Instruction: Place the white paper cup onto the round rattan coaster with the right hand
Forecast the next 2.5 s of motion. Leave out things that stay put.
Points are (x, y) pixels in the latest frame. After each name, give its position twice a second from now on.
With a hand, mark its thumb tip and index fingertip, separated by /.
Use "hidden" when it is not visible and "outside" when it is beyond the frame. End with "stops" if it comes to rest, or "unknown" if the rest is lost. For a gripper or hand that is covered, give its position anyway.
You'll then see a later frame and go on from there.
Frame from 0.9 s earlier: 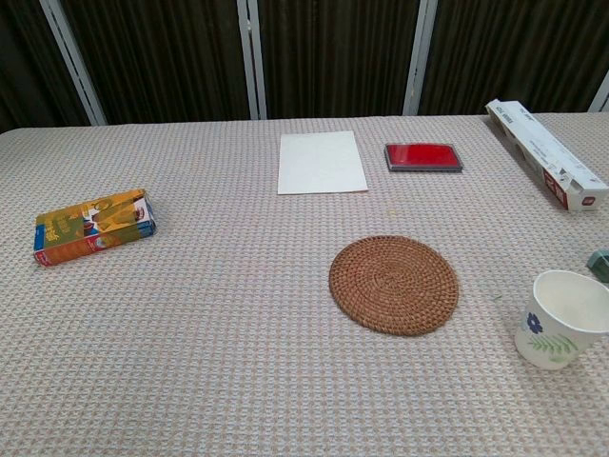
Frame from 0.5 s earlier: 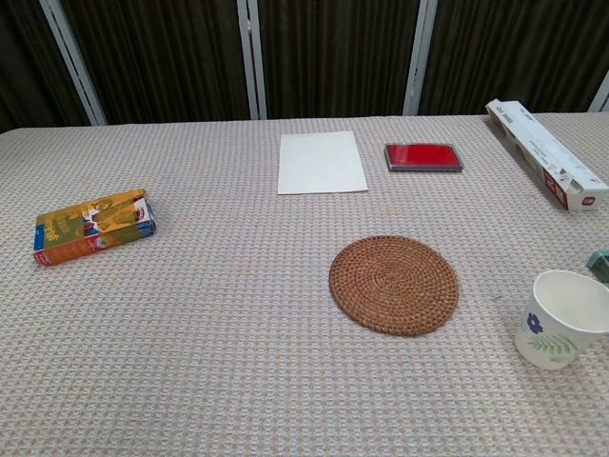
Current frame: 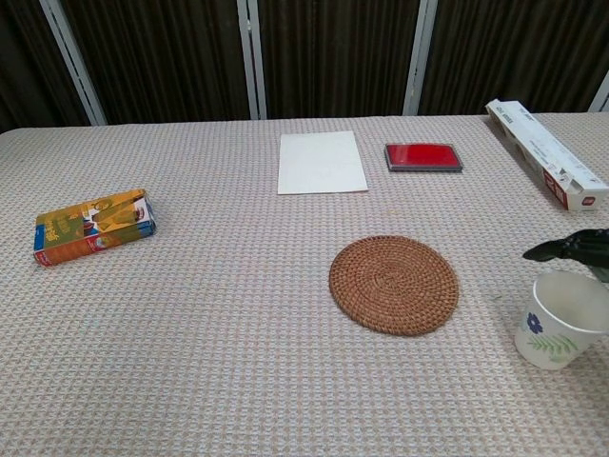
white paper cup: (561, 319) (556, 318) (464, 275) (409, 249) stops
right robot hand: (607, 352)/(524, 255) (582, 343)/(525, 276) (485, 295)/(441, 233) (452, 263)/(409, 191) (518, 254)/(456, 149) (583, 246)/(503, 108)

